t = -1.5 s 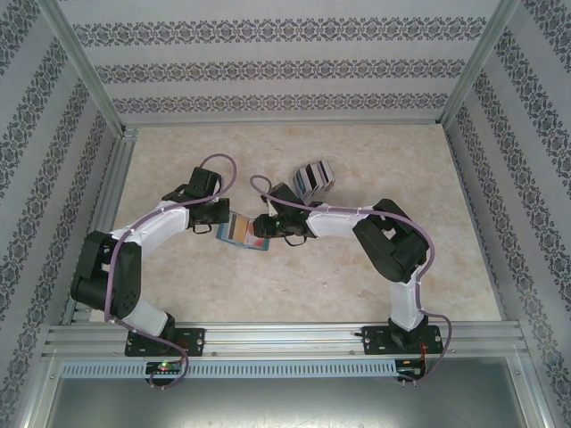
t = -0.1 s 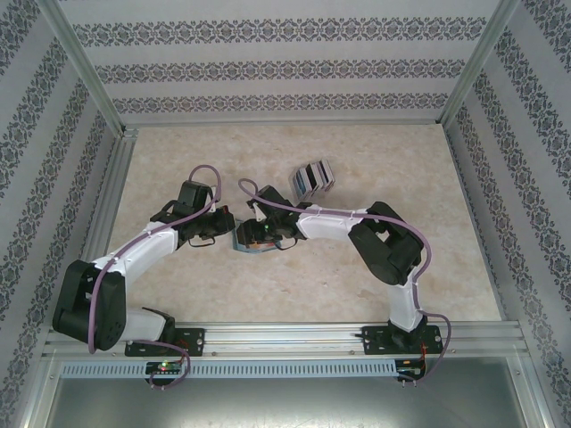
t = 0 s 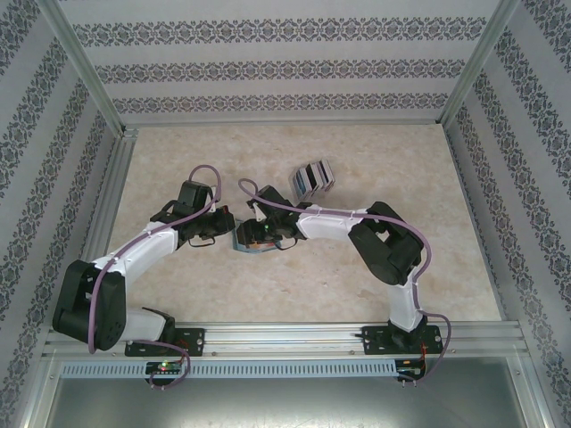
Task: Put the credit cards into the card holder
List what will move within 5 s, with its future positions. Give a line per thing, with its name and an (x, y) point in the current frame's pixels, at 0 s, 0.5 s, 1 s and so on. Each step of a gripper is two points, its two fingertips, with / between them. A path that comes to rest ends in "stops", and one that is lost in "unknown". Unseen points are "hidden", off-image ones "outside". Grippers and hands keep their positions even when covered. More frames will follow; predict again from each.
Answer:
orange card with black stripe: (253, 233) (252, 233) (251, 234) (250, 234) (244, 234) (241, 233) stops

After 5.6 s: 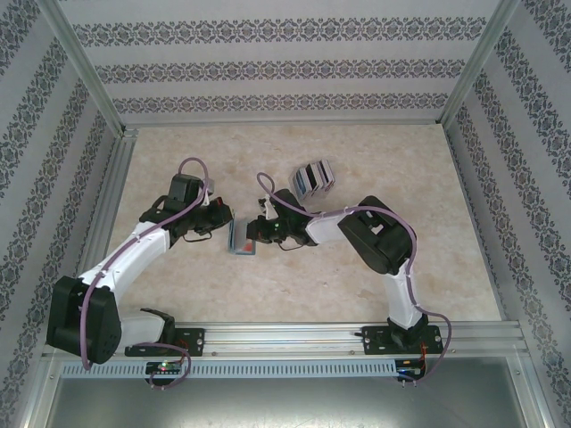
orange card with black stripe: (234, 235) (237, 237) (238, 238) (242, 237) (247, 238) stops
robot's left gripper: (231, 216)/(231, 215) (225, 221)/(226, 220) (216, 236)/(217, 236) (216, 236)/(216, 236) (215, 236)/(215, 236) (205, 242)/(216, 237) (203, 213)/(214, 208) (230, 198)/(240, 193) (270, 186)/(280, 182) (289, 189)/(298, 184) (293, 190)/(302, 185)
robot's right gripper: (245, 235)/(247, 235) (245, 235)/(248, 235) (243, 234)/(248, 236) (246, 231)/(253, 233) (250, 225)/(257, 228) (268, 210)/(277, 212) (320, 178)/(331, 182) (331, 162)/(342, 166) (325, 163)/(336, 167) (319, 171)/(330, 175) (313, 168)/(324, 172)

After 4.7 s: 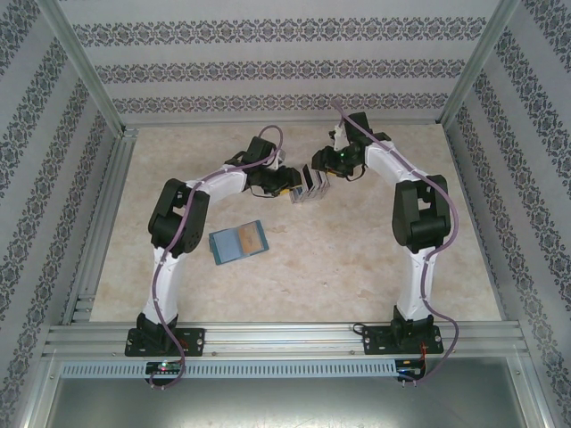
black credit card: (322, 174) (322, 174) (322, 174) (322, 174) (323, 174) (323, 172) (325, 168) (325, 172) (326, 173) (327, 172) (332, 154)
robot's left gripper: (292, 189)/(301, 184) (293, 191)/(303, 186) (293, 191)/(303, 186) (293, 191)/(303, 186) (293, 191)/(303, 186) (294, 191)/(303, 186) (293, 191)/(302, 186) (296, 177)/(304, 170) (295, 179)/(303, 172) (293, 182)/(302, 174) (290, 180)/(298, 173)
robot's right gripper: (314, 168)/(325, 172) (313, 169)/(324, 173) (314, 169)/(323, 172) (316, 168)/(321, 169) (317, 168)/(320, 169) (321, 167)/(322, 167) (327, 161)/(327, 161) (327, 156)/(328, 156) (328, 162)/(339, 165) (331, 168)/(332, 169) (338, 152)/(339, 153)

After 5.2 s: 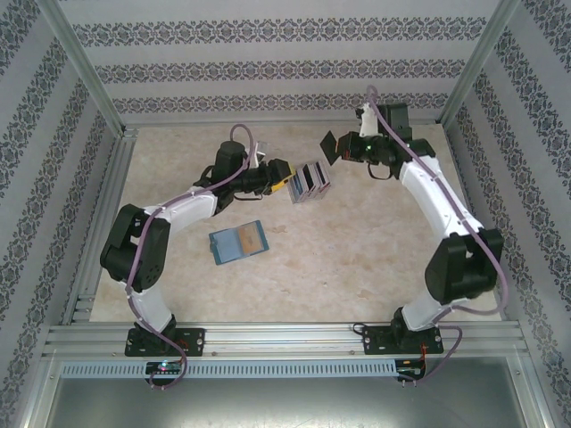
black credit card: (330, 147) (304, 156) (295, 156) (276, 184) (256, 213) (240, 238) (234, 238) stops
robot's left gripper: (287, 180)/(294, 172) (290, 168)/(293, 160) (290, 164)/(292, 158) (284, 164)/(284, 164) (250, 215)/(250, 215) (236, 235)/(236, 235) (231, 236)/(231, 236) (230, 241)/(230, 240) (232, 240)/(232, 240) stops
robot's right gripper: (338, 147)/(338, 147) (313, 158)/(313, 158) (305, 159)/(306, 159) (300, 169)/(304, 172) (274, 213)/(281, 215) (258, 234)/(266, 236) stops

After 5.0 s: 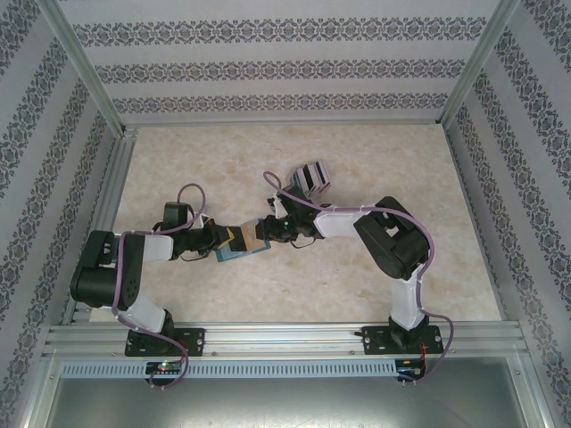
black credit card: (235, 239) (236, 237) (238, 237) (239, 237) (241, 239) (246, 238) (247, 238) (249, 237) (252, 236) stops
robot's left gripper: (233, 237)/(233, 237) (233, 235)/(234, 235) (236, 234)/(236, 234) (236, 236)/(236, 236) (237, 238)/(238, 238) (243, 236)/(249, 231) (226, 240)/(244, 232) (206, 249)/(218, 242) (206, 249)/(215, 243) stops
robot's right gripper: (256, 236)/(264, 237) (256, 236)/(264, 237) (256, 236)/(264, 237) (256, 236)/(264, 237) (256, 236)/(263, 238) (256, 236)/(263, 238) (256, 236)/(263, 237) (259, 231)/(266, 230) (235, 245)/(240, 244) (250, 239)/(255, 238) (266, 228)/(277, 228)

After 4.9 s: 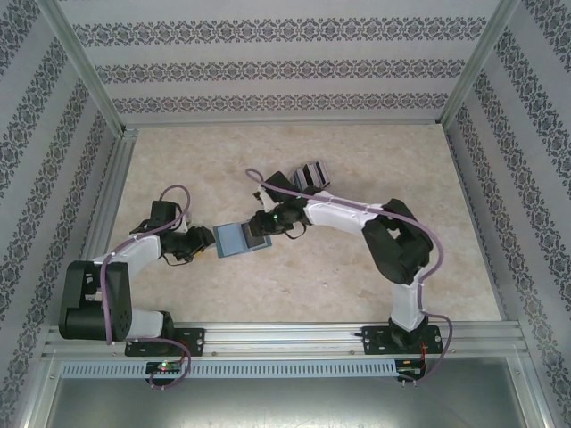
robot's left gripper: (203, 249)/(213, 242) (209, 252)/(215, 248) (211, 254)/(214, 251) (225, 246)/(228, 244) (214, 230)/(222, 225) (231, 218)/(237, 214) (235, 230)/(239, 227) (227, 242)/(232, 239) (237, 249)/(241, 246) (237, 253)/(243, 247) (219, 227)/(229, 217)
robot's right gripper: (254, 232)/(263, 230) (263, 231)/(273, 233) (244, 225)/(253, 228) (230, 225)/(239, 228) (237, 234)/(244, 235) (244, 235)/(251, 234) (240, 251)/(247, 249) (247, 233)/(254, 233) (249, 219)/(257, 219) (263, 242)/(271, 241) (248, 259)/(256, 259)

